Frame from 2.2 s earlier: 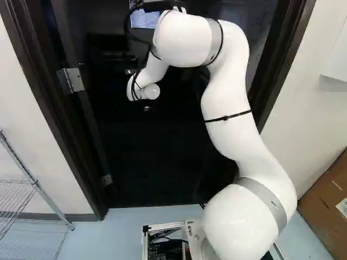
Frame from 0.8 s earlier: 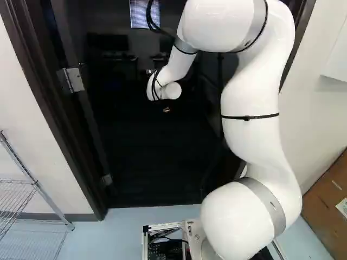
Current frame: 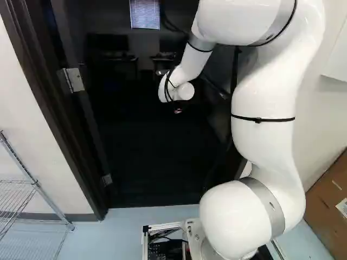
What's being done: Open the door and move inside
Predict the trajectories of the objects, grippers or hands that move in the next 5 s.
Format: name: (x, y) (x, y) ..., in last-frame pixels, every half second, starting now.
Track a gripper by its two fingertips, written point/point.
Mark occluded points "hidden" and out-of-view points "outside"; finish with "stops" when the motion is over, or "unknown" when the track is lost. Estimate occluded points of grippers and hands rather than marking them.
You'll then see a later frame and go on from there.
robot's right gripper: (154, 95)/(172, 92) (159, 96)/(177, 93) (157, 96)/(175, 93) (161, 98)/(180, 96) (163, 101)/(184, 99) (166, 103)/(187, 101) stops

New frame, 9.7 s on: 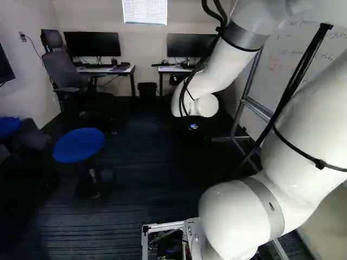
robot's right gripper: (166, 103)/(187, 101) (166, 103)/(187, 101) (167, 104)/(188, 102) (170, 107)/(191, 105) (175, 112)/(197, 111) (179, 116)/(202, 115) stops

